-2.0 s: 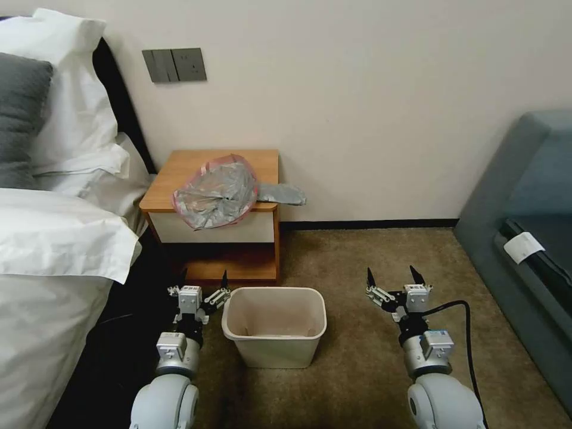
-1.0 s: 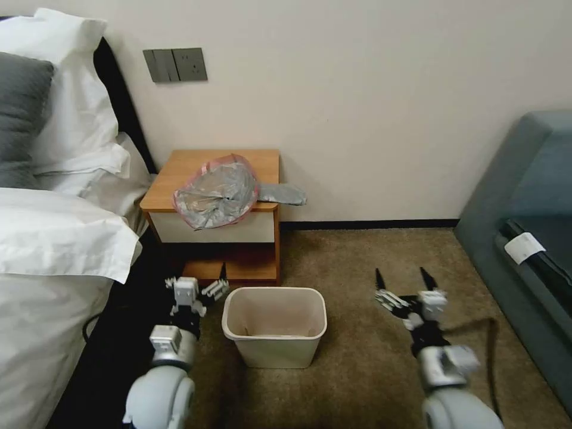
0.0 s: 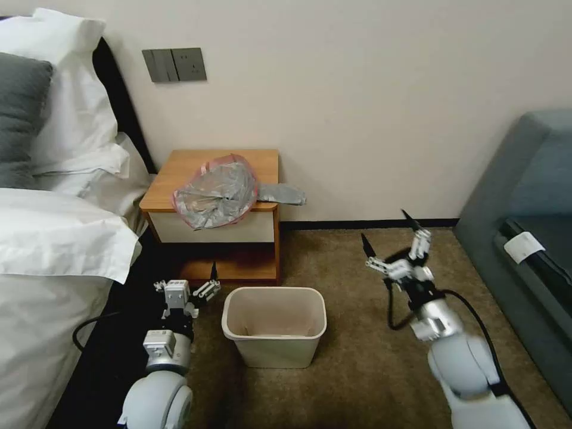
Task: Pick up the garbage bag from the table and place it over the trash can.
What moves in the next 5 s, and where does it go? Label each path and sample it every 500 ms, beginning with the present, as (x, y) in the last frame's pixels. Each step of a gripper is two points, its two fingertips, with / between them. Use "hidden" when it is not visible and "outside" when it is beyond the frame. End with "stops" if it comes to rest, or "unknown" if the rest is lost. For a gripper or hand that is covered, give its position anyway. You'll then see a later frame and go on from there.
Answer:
gray garbage bag with pink rim: (226, 192) (226, 192) (226, 192) (226, 192) (228, 192) (224, 211) (220, 229) (224, 284) (226, 322) (224, 328) (224, 329)
robot's left gripper: (173, 263)/(215, 262) (173, 264)/(214, 263) (172, 260)/(213, 257) (173, 258)/(213, 255) (171, 258)/(211, 255) (168, 257)/(209, 253) (153, 238)/(198, 231) (153, 238)/(198, 230) (156, 239)/(202, 232) stops
robot's right gripper: (401, 211)/(362, 235) (323, 186)/(312, 215) (296, 179)/(292, 207) (287, 182)/(284, 200) (286, 191)/(286, 192) (293, 195)/(293, 195) (285, 229)/(285, 229) (281, 283)/(281, 284) (286, 299)/(286, 299) (287, 299)/(282, 313) (325, 287)/(314, 324)

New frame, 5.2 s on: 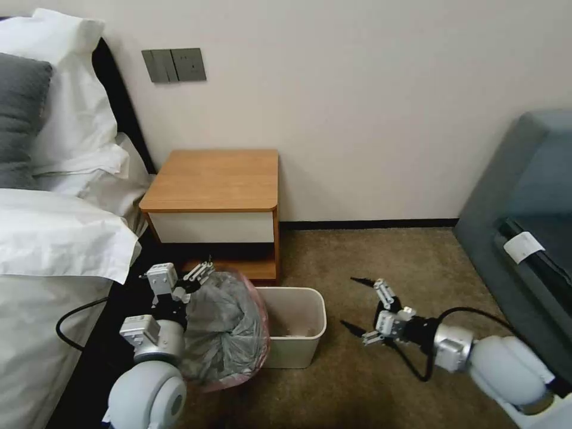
gray garbage bag with pink rim: (223, 329) (225, 324) (227, 324) (226, 324) (226, 323) (229, 323) (231, 322) (230, 317) (228, 312) (228, 307) (235, 300)
beige plastic trash can: (274, 326) (274, 326) (274, 326) (274, 326) (274, 326) (274, 326) (273, 325) (269, 318) (265, 310) (263, 303) (274, 293)
robot's left gripper: (165, 250)/(208, 243) (180, 281)/(222, 276) (187, 295)/(225, 290) (202, 310)/(237, 305) (195, 307)/(230, 297) (199, 314)/(232, 306) (204, 314)/(237, 307) (208, 316)/(235, 313) (219, 314)/(228, 313) (211, 283)/(215, 283) (220, 271)/(224, 271)
robot's right gripper: (352, 281)/(342, 323) (362, 270)/(345, 310) (357, 273)/(340, 314) (353, 281)/(336, 322) (353, 282)/(335, 323) (352, 283)/(334, 322) (353, 284)/(334, 323) (354, 283)/(335, 323) (354, 283)/(335, 323) (339, 262)/(302, 288) (296, 276)/(261, 283)

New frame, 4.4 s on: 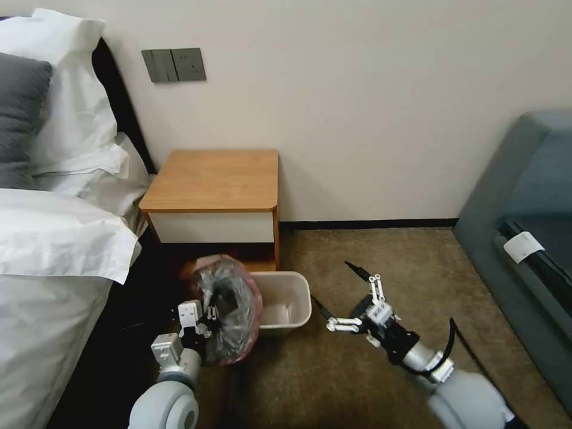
gray garbage bag with pink rim: (227, 308) (234, 302) (237, 298) (235, 298) (235, 298) (237, 296) (249, 286) (266, 284) (269, 283) (265, 276) (262, 255)
beige plastic trash can: (261, 305) (272, 295) (277, 290) (276, 290) (276, 289) (275, 291) (272, 295) (270, 294) (269, 288) (267, 274) (260, 255)
robot's left gripper: (211, 291)/(215, 291) (219, 272)/(223, 272) (221, 271)/(225, 271) (219, 272)/(223, 272) (219, 273)/(223, 273) (219, 275)/(223, 275) (220, 280)/(224, 280) (217, 279)/(220, 278) (215, 272)/(219, 272) (212, 265)/(216, 264) (208, 254)/(211, 253)
robot's right gripper: (346, 263)/(312, 296) (300, 271)/(263, 282) (286, 279)/(254, 281) (274, 271)/(253, 273) (260, 277)/(257, 278) (259, 272)/(259, 272) (287, 243)/(287, 243) (328, 245)/(328, 245) (348, 254)/(339, 258) (351, 266)/(325, 281) (354, 276)/(322, 295)

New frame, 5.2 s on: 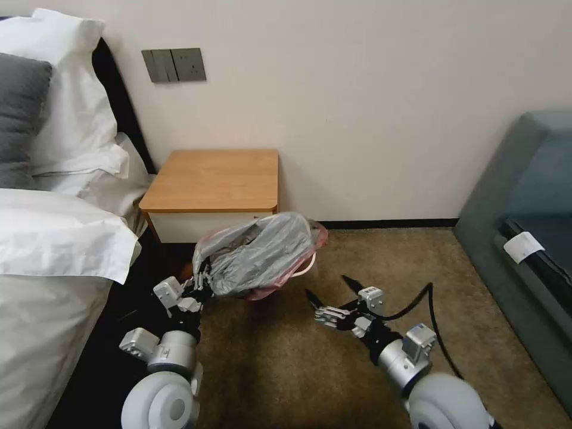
gray garbage bag with pink rim: (258, 255) (259, 258) (259, 261) (259, 261) (258, 260) (256, 260) (257, 260) (264, 260) (258, 258) (252, 255) (249, 269)
beige plastic trash can: (257, 255) (258, 258) (259, 261) (258, 261) (257, 260) (255, 260) (254, 259) (259, 259) (255, 257) (250, 255) (248, 269)
robot's right gripper: (341, 278)/(306, 291) (301, 287)/(271, 288) (292, 291)/(264, 293) (279, 290)/(268, 291) (275, 289)/(275, 289) (281, 284)/(281, 284) (293, 290)/(293, 290) (299, 294)/(299, 294) (306, 298)/(306, 298) (302, 325)/(287, 341) (320, 294)/(286, 330)

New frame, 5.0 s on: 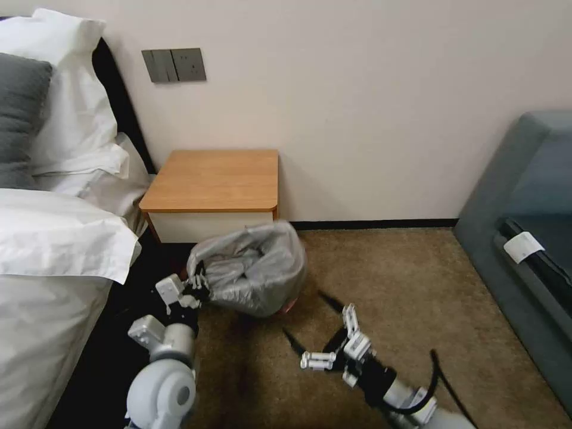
gray garbage bag with pink rim: (249, 269) (252, 287) (257, 290) (259, 290) (260, 290) (257, 292) (255, 294) (281, 307) (289, 328) (286, 337) (283, 335)
beige plastic trash can: (248, 269) (252, 287) (257, 290) (259, 290) (260, 290) (257, 292) (255, 294) (279, 307) (286, 328) (283, 336) (282, 335)
robot's left gripper: (197, 263)/(201, 261) (202, 268)/(206, 268) (209, 267)/(213, 267) (209, 264)/(213, 264) (214, 264)/(219, 264) (213, 263)/(217, 263) (206, 273)/(210, 273) (230, 289)/(233, 287) (240, 300)/(243, 300) (237, 311)/(243, 310) (218, 309)/(244, 305)
robot's right gripper: (320, 294)/(286, 330) (310, 237)/(283, 270) (285, 269)/(281, 277) (254, 290)/(254, 290) (244, 283)/(244, 283) (242, 285)/(242, 285) (261, 282)/(260, 283) (310, 252)/(298, 264) (356, 260)/(321, 279) (349, 266)/(311, 287) (353, 267)/(314, 283)

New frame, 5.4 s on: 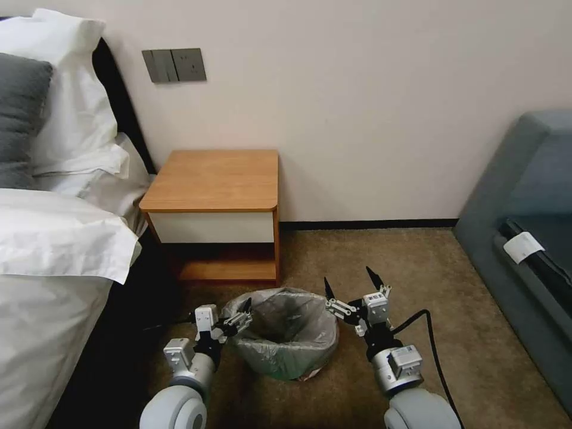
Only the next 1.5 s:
robot's left gripper: (215, 302)/(250, 298) (196, 281)/(233, 282) (192, 285)/(229, 285) (192, 285)/(229, 285)
robot's right gripper: (367, 270)/(326, 280) (385, 274)/(343, 282) (391, 272)/(349, 281) (391, 272)/(349, 281)

